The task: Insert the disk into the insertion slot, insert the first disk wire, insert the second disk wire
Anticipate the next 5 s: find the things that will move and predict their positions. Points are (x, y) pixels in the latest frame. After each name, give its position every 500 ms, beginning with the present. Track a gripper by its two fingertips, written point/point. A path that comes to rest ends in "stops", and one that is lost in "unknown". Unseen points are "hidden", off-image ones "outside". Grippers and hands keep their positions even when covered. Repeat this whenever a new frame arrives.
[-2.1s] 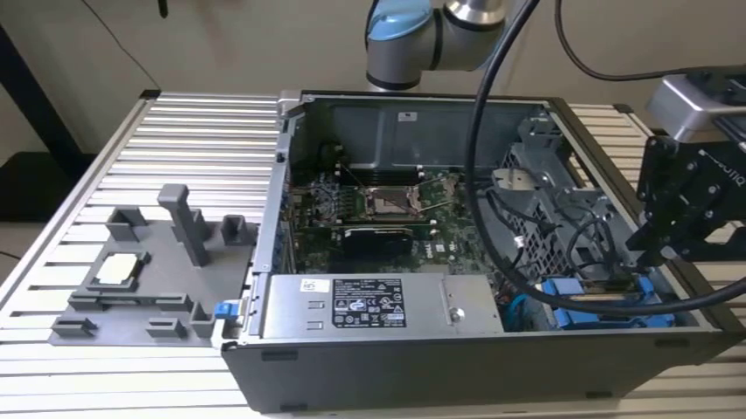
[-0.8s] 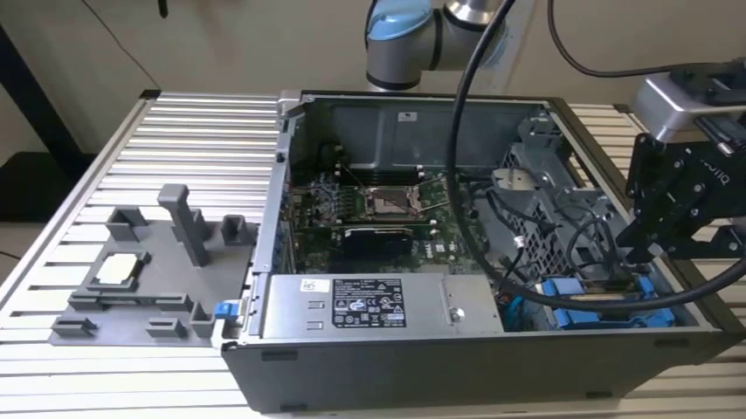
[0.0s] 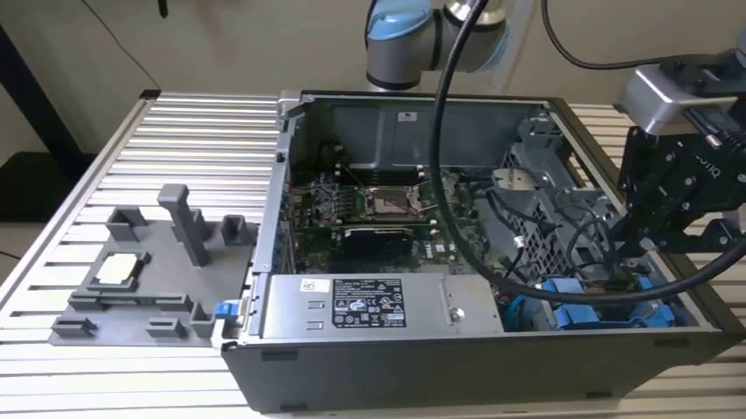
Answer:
gripper: (620, 237)/(629, 251) (614, 230)/(623, 244) (592, 222)/(600, 236) (579, 218)/(587, 232) (573, 217)/(581, 230) (570, 217)/(577, 230) (566, 217)/(573, 230) (560, 218)/(567, 232) (558, 218)/(565, 231) (554, 212)/(568, 237) (548, 213)/(562, 237)

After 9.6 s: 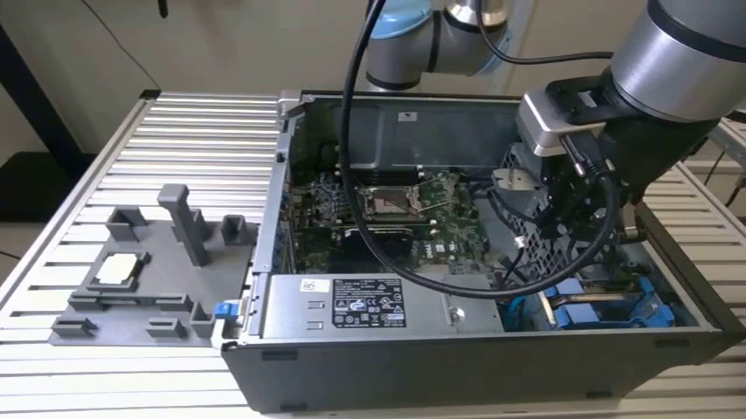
black disk cable with white tag: (513, 216) (514, 217) (518, 219) (523, 222) (532, 226) (543, 230) (551, 233) (557, 236) stops
gripper: (547, 223)/(551, 233) (548, 225)/(551, 231) (548, 226)/(551, 231) (556, 230)/(559, 235) (570, 235)/(573, 240) (581, 247)/(583, 252) (589, 258)/(592, 263) (596, 264)/(599, 269) (598, 269)/(601, 274) stops

